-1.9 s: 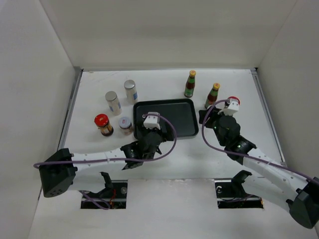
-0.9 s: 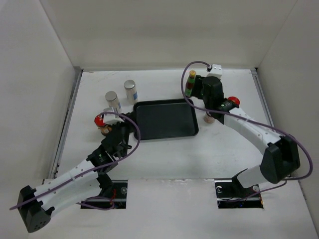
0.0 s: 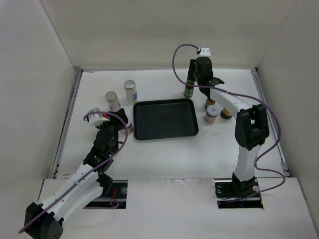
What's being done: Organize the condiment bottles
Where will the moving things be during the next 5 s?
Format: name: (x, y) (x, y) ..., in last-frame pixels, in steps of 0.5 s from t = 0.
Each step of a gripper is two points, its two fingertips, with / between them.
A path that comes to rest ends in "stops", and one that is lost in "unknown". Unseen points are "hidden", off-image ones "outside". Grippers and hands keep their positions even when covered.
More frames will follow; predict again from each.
yellow-capped sauce bottle: (190, 84) (190, 84) (190, 84) (185, 85) (177, 93) (169, 101) stops
yellow-capped sauce bottle: (212, 96) (212, 96) (212, 96) (212, 96) (212, 96) (212, 96) (212, 96) (212, 96) (210, 96) (201, 94) (187, 102)
robot's right gripper: (189, 72)/(195, 72) (189, 70)/(198, 70) (189, 72)/(195, 72) (187, 70)/(193, 69) (173, 81)/(180, 80) (163, 90)/(173, 88) (184, 80)/(191, 79) (207, 82)/(221, 85) (212, 85)/(218, 86) (201, 83)/(208, 83) (185, 91)/(192, 91)

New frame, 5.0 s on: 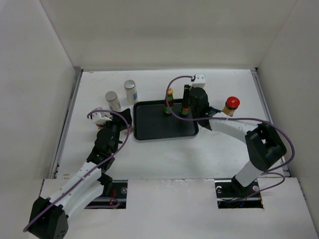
silver-lidded shaker with blue label: (131, 92) (131, 92) (131, 92) hidden hidden hidden hidden hidden (147, 101) (156, 105) (158, 104)
robot's left gripper: (120, 113)/(128, 109) (120, 108)/(132, 102) (123, 89)/(139, 83) (126, 87)/(142, 84) (126, 84)/(137, 81) (124, 83)/(138, 80) (122, 88)/(135, 84) (127, 89)/(138, 87) (137, 94)/(149, 92) (150, 102)/(160, 101) (151, 100)/(163, 100)
robot's right gripper: (185, 92)/(191, 91) (174, 93)/(191, 93) (190, 98)/(195, 98) (183, 105)/(197, 107) (182, 106)/(196, 108) stops

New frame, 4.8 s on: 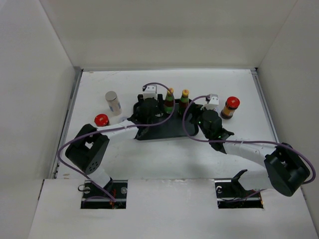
silver-lidded shaker with blue label: (113, 103) (113, 103) (113, 103) hidden hidden hidden (139, 100) (142, 103) stops
robot's left gripper: (150, 102)/(161, 102) (148, 96)/(166, 97) (129, 92)/(147, 88) (105, 98)/(121, 91) (106, 95)/(118, 89) (108, 96)/(118, 92) (125, 88)/(136, 85) (134, 98)/(145, 96) (132, 97)/(149, 94) (104, 111)/(120, 101) (94, 124)/(109, 113)

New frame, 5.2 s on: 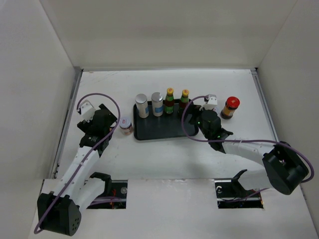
red-lidded jar: hidden hidden hidden hidden (112, 109) (140, 111) (149, 117) (148, 120) stops
robot's left gripper: (93, 126)/(108, 115) (96, 126)/(107, 117) (95, 125)/(106, 115) (98, 124)/(110, 115) (103, 108)/(118, 102) (140, 108)/(155, 106) (143, 114)/(157, 112) (140, 115)/(158, 112) (118, 116)/(135, 110) (119, 126)/(134, 122) (117, 121)/(129, 119)

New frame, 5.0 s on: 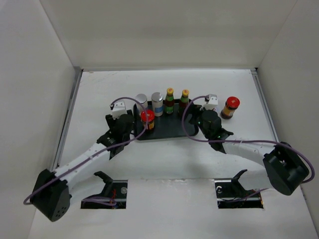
red-lidded jar: (148, 120) (148, 120) (148, 120) (146, 120) (142, 120) stops
small white-lidded jar: hidden hidden hidden hidden hidden hidden (163, 121) (163, 121) (163, 121) (157, 121) (154, 121)
small white-lidded jar: hidden hidden hidden hidden hidden hidden (209, 115) (200, 119) (187, 120) (172, 120) (168, 119)
robot's left gripper: (117, 121)/(129, 119) (148, 101)/(161, 101) (164, 115)/(176, 117) (159, 119)/(171, 121) (156, 116)/(174, 119) (167, 105)/(174, 106) (126, 111)/(129, 110) (118, 125)/(122, 123) (117, 123)/(122, 120) stops
robot's right gripper: (180, 109)/(194, 110) (187, 107)/(196, 108) (202, 104)/(207, 107) (198, 104)/(208, 108) (196, 104)/(209, 108) (203, 104)/(215, 109) (208, 106)/(222, 111) (205, 110)/(217, 113) (184, 113)/(196, 114) (164, 114)/(176, 114) (178, 98)/(187, 99)

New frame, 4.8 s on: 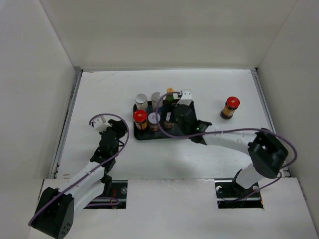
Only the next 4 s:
red-lidded jar: (230, 108) (230, 108) (230, 108) (229, 108) (206, 113) (187, 117) stops
robot's left gripper: (117, 123)/(122, 120) (118, 124)/(123, 121) (118, 125)/(123, 121) (118, 124)/(123, 121) (114, 126)/(125, 118) (110, 127)/(123, 117) (110, 129)/(122, 119) (111, 129)/(123, 117) (112, 127)/(125, 115)
robot's right gripper: (162, 109)/(179, 109) (230, 85)/(244, 93) (230, 97)/(245, 104) (226, 101)/(238, 106) (201, 105)/(214, 107) (180, 114)/(192, 113) (177, 107)/(194, 106) (212, 101)/(225, 108) (214, 109)/(218, 111)

